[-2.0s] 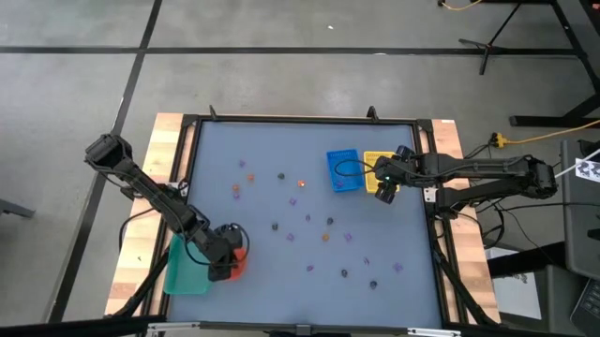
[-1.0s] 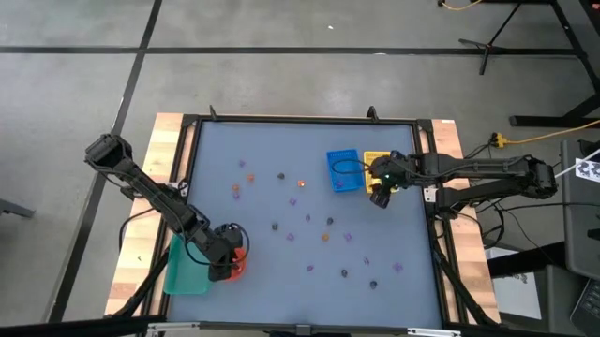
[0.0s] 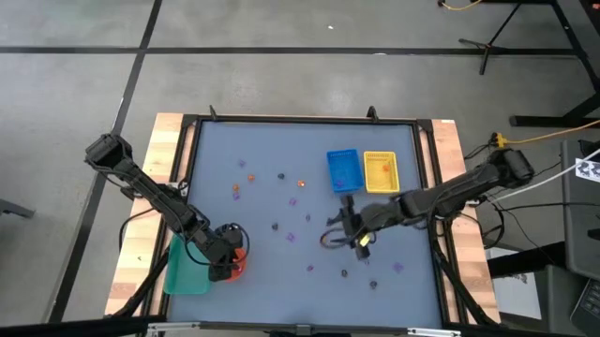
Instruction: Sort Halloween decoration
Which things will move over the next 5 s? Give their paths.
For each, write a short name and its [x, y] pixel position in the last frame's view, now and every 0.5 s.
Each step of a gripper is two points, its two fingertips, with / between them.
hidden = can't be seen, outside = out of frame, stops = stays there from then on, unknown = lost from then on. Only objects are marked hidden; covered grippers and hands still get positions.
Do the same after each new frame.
robot's right gripper: [330, 241]/[326, 226] [327, 245]/[323, 232] [327, 247]/[323, 234] [326, 246]/[323, 235] [325, 243]/[323, 238] [320, 243]/[319, 238] [323, 232]/[321, 226] [345, 206]/[344, 200] [370, 179]/[370, 173] [385, 172]/[387, 167] [383, 172]/[384, 166]

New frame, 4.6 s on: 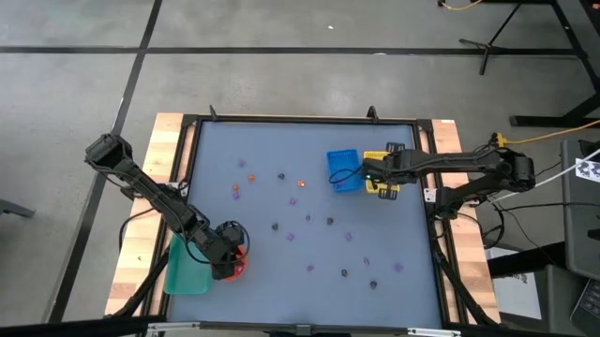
robot's right gripper: [385, 172]/[387, 167] [383, 172]/[384, 166] [382, 172]/[384, 166] [382, 175]/[385, 162] [382, 177]/[385, 161] [381, 178]/[384, 162] [367, 201]/[371, 187] [360, 223]/[366, 210] [346, 227]/[355, 216] [345, 234]/[357, 224] [342, 243]/[351, 234]

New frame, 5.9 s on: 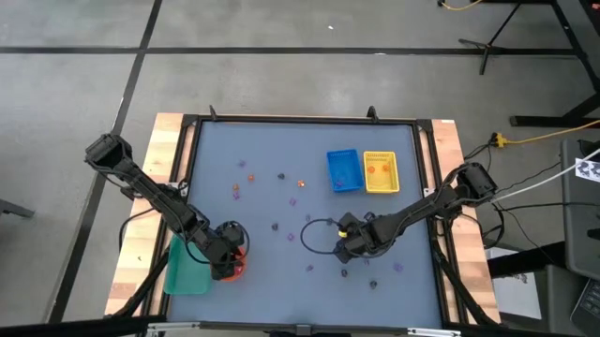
robot's left gripper: [243, 257]/[243, 265] [243, 257]/[243, 265] [243, 257]/[243, 265] [243, 257]/[243, 265] [245, 254]/[245, 263] [257, 228]/[259, 236] [272, 200]/[276, 207] [276, 185]/[280, 191] [276, 178]/[280, 185] [275, 171]/[279, 178] [272, 165]/[277, 172]
robot's right gripper: [344, 240]/[349, 235] [345, 239]/[349, 235] [347, 237]/[347, 237] [344, 237]/[344, 237] [335, 214]/[335, 214] [342, 178]/[342, 178] [345, 168]/[345, 168] [339, 167]/[339, 166] [338, 170]/[340, 163] stops

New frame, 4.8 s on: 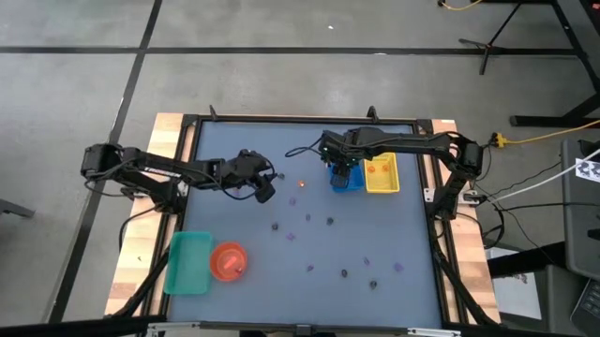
robot's left gripper: [273, 168]/[278, 174] [269, 157]/[276, 167] [267, 153]/[274, 162] [267, 154]/[275, 163] [268, 155]/[275, 164] [278, 159]/[283, 169] [280, 170]/[285, 180] [282, 172]/[288, 181] stops

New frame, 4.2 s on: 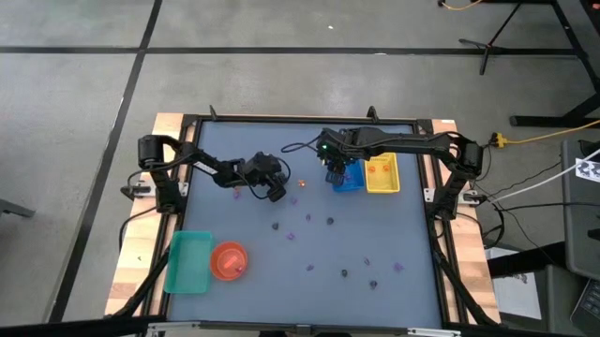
robot's left gripper: [282, 173]/[286, 180] [282, 174]/[285, 179] [283, 175]/[285, 178] [283, 175]/[285, 178] [283, 174]/[285, 177] [286, 173]/[288, 176] [285, 166]/[286, 169] [261, 187]/[262, 190] [215, 226]/[216, 228] [193, 240]/[194, 242] [192, 241]/[193, 243]
robot's right gripper: [331, 165]/[334, 157] [331, 165]/[334, 157] [331, 165]/[334, 157] [331, 165]/[334, 157] [331, 165]/[334, 157] [331, 165]/[334, 157] [330, 165]/[333, 156] [325, 162]/[328, 154] [323, 161]/[326, 153] stops

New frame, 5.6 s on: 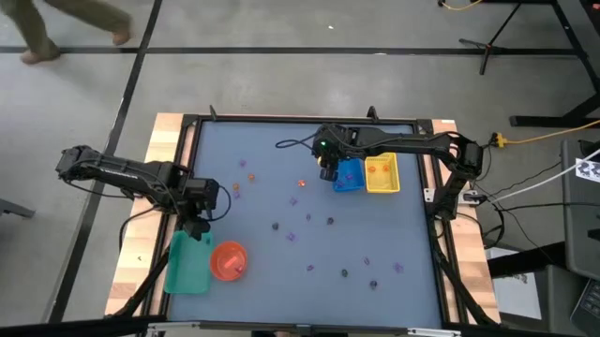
robot's left gripper: [195, 234]/[199, 240] [196, 234]/[200, 241] [205, 235]/[208, 241] [213, 222]/[218, 229] [214, 220]/[218, 227] [215, 217]/[220, 224] [216, 217]/[221, 224] [216, 217]/[221, 224] [216, 217]/[221, 224] [216, 217]/[221, 224] [222, 216]/[226, 223]
robot's right gripper: [321, 160]/[324, 151] [321, 159]/[323, 150] [311, 167]/[312, 158] [301, 195]/[296, 186] [291, 205]/[287, 197] [293, 206]/[288, 198] [294, 205]/[291, 196] [294, 204]/[292, 199] [293, 202]/[293, 201] [295, 197]/[294, 195] [315, 195]/[314, 193]

